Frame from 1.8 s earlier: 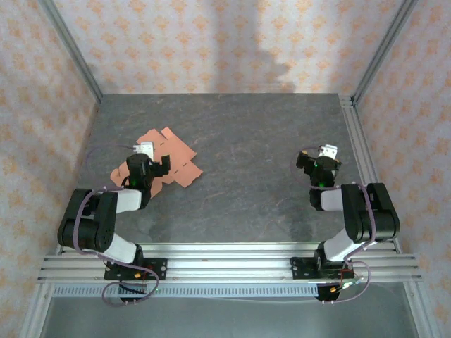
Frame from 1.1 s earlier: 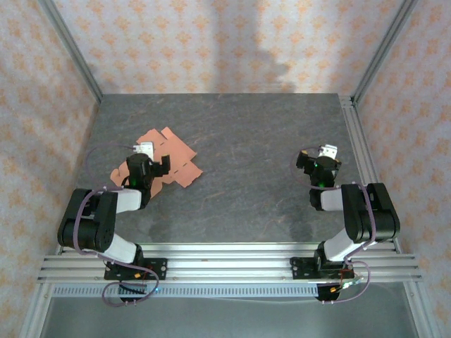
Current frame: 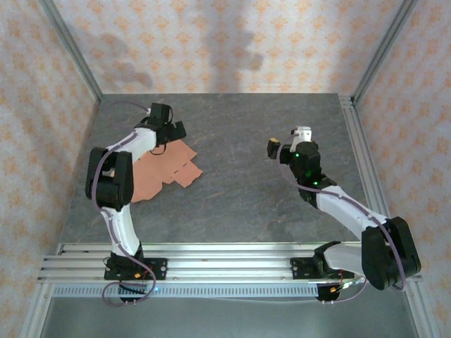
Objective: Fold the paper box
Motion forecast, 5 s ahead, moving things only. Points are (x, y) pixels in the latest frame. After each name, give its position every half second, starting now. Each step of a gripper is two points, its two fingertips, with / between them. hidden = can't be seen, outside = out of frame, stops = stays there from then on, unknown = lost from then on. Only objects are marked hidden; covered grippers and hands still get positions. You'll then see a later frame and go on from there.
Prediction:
salmon-pink paper box: (158, 163) (181, 161) (200, 158) (207, 154) (214, 150) (225, 159) (231, 163) (232, 163) (233, 163) (237, 161) (245, 158)
robot's left gripper: (157, 138)/(179, 131) (186, 145)/(207, 141) (211, 149)/(232, 148) (169, 159)/(187, 153) (189, 151)/(200, 149) (199, 158)/(210, 155) (207, 167)/(218, 163) (208, 166)/(219, 162) (209, 166)/(220, 162) (197, 161)/(215, 154) (189, 164)/(209, 156)
robot's right gripper: (275, 139)/(300, 140) (272, 142)/(297, 144) (275, 143)/(299, 148) (253, 138)/(275, 141) (257, 142)/(280, 146) (264, 144)/(282, 153) (264, 148)/(272, 155) (261, 152)/(266, 156) (265, 159)/(265, 159) (267, 152)/(267, 152) (275, 152)/(275, 152)

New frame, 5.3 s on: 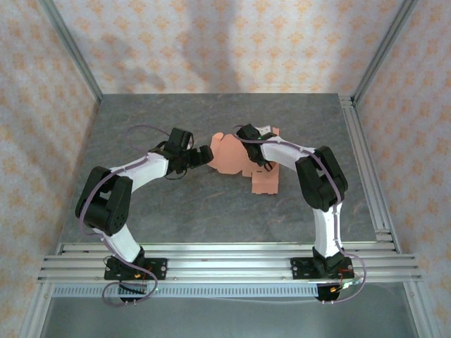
salmon-pink paper box: (248, 156) (245, 158) (239, 162) (235, 164) (231, 166) (230, 165) (231, 163) (228, 165) (227, 168) stops
robot's left gripper: (189, 164)/(209, 156) (189, 164)/(208, 155) (189, 163)/(208, 156) (186, 160)/(208, 153) (187, 155)/(208, 149) (187, 155)/(209, 149) (188, 156)/(209, 150) (199, 143)/(216, 139) (216, 147)/(224, 145) (219, 156)/(227, 153) (216, 149)/(230, 146)
robot's right gripper: (277, 152)/(277, 152) (274, 152)/(274, 152) (270, 155)/(271, 155) (251, 154)/(264, 150) (257, 152)/(268, 152) (260, 159)/(260, 159) (259, 154)/(259, 154) (258, 156)/(258, 156) stops

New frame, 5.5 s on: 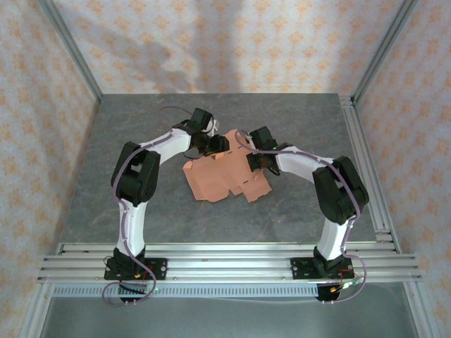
robot's left gripper: (219, 151)/(228, 148) (220, 158)/(229, 156) (219, 156)/(228, 154) (226, 129)/(241, 125) (231, 140)/(244, 137) (235, 149)/(246, 147) (241, 149)/(245, 148) (229, 149)/(243, 145) (192, 135)/(211, 126) (179, 143)/(198, 133) (175, 143)/(193, 131)
robot's right gripper: (256, 159)/(256, 159) (256, 160)/(256, 160) (255, 160)/(255, 160) (251, 162)/(251, 162) (250, 162)/(250, 162) (250, 162)/(251, 162) (251, 163)/(251, 163) (250, 160)/(250, 160) (251, 160)/(251, 160) (254, 157)/(254, 157) (250, 150)/(250, 150)

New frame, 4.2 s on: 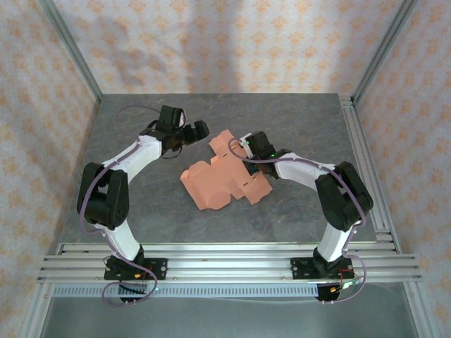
robot's left gripper: (185, 140)/(205, 131) (175, 144)/(194, 132) (175, 145)/(192, 133) (174, 141)/(191, 129) (176, 141)/(193, 129) (190, 131)/(206, 122) (202, 137)/(211, 133) (203, 149)/(211, 147) (209, 155)/(216, 155) (207, 161)/(214, 162) (208, 160)/(215, 161)
robot's right gripper: (252, 159)/(252, 159) (254, 154)/(254, 154) (247, 148)/(247, 148) (244, 150)/(244, 150) (241, 152)/(241, 152) stops

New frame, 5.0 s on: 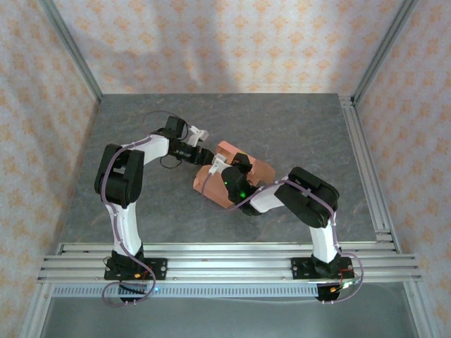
robot's left gripper: (208, 160)/(215, 161) (213, 157)/(219, 158) (215, 159)/(221, 159) (216, 158)/(220, 159) (218, 157)/(219, 158) (219, 159)/(221, 159) (216, 159)/(217, 159) (215, 162)/(216, 162) (218, 165)/(220, 166) (218, 166)/(221, 168) (219, 163)/(223, 165)
robot's right gripper: (240, 153)/(240, 153) (240, 153)/(240, 153) (239, 153)/(240, 153) (240, 153)/(240, 152) (240, 153)/(240, 152) (228, 160)/(238, 147) (222, 157)/(241, 143) (247, 120)/(264, 123) (231, 145)/(243, 147) (228, 153)/(238, 155) (229, 152)/(239, 152)

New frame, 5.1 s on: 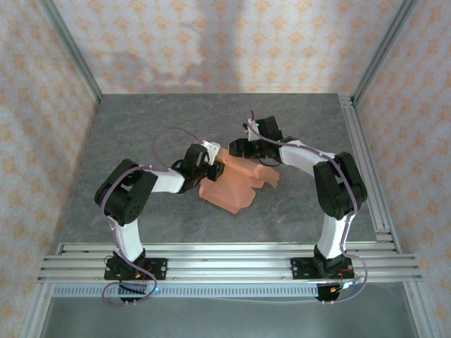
robot's left gripper: (218, 162)/(223, 165) (219, 162)/(221, 162) (221, 162)/(222, 162) (222, 161)/(223, 161) (222, 161)/(224, 161) (223, 161)/(223, 161) (224, 159)/(225, 159) (230, 159)/(230, 160) (232, 155)/(232, 155) stops
robot's right gripper: (230, 151)/(239, 152) (229, 151)/(238, 152) (229, 151)/(238, 152) (228, 152)/(237, 154) (227, 155)/(235, 157) (227, 154)/(235, 156) (244, 140)/(253, 145) (246, 149)/(252, 153) (237, 149)/(242, 151) stops

